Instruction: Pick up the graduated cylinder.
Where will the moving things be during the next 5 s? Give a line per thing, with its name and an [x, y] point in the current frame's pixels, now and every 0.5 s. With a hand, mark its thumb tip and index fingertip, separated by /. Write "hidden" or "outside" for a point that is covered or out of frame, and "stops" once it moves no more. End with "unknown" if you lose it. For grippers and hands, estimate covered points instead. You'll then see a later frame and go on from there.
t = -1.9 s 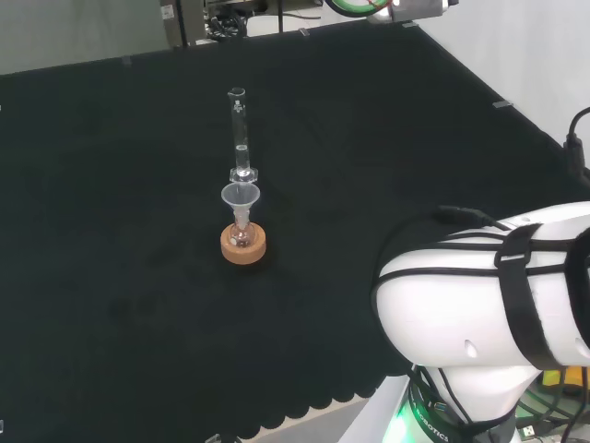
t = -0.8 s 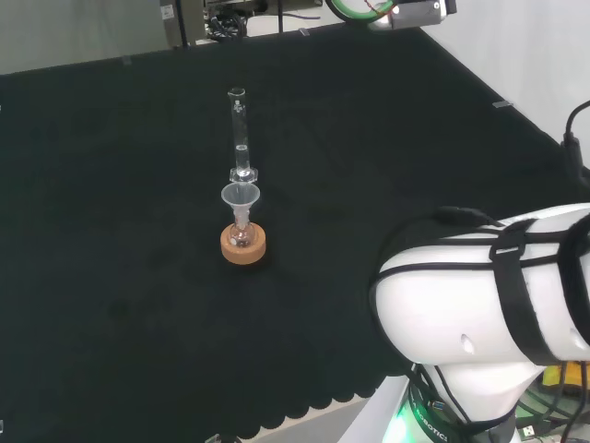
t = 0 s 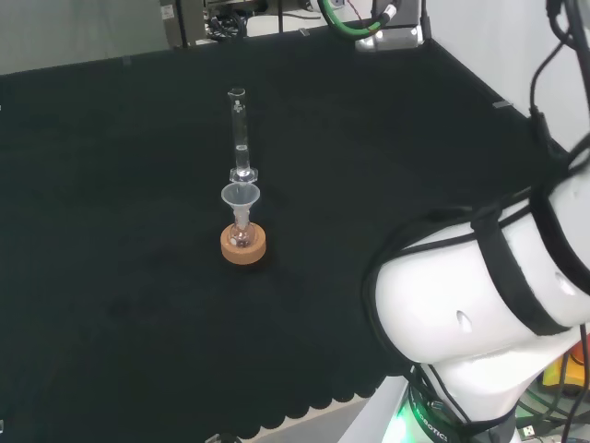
five-fingered robot hand: outside [297, 11]/[305, 1] [294, 32]/[302, 9] [284, 59]/[291, 34] [275, 85]/[279, 58] [266, 102]/[268, 75] [258, 120]/[256, 92] [249, 138]/[244, 109] [247, 136]/[244, 107] [246, 136]/[244, 107] [241, 137]/[240, 107]

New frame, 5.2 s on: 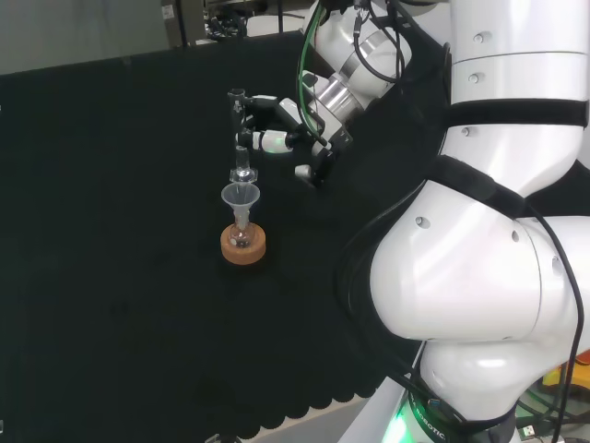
clear glass graduated cylinder: [241, 137] [241, 137] [241, 137] [241, 137] [241, 137] [241, 136] [243, 134] [244, 131] [251, 124] [262, 116] [290, 117]
five-fingered robot hand: [237, 138]/[237, 106] [231, 138]/[230, 107] [231, 139]/[229, 108] [230, 140]/[228, 109] [229, 141]/[226, 111] [230, 139]/[227, 113] [232, 136]/[228, 114] [231, 132]/[228, 116] [236, 126]/[233, 112] [247, 118]/[242, 105] [276, 120]/[269, 107]

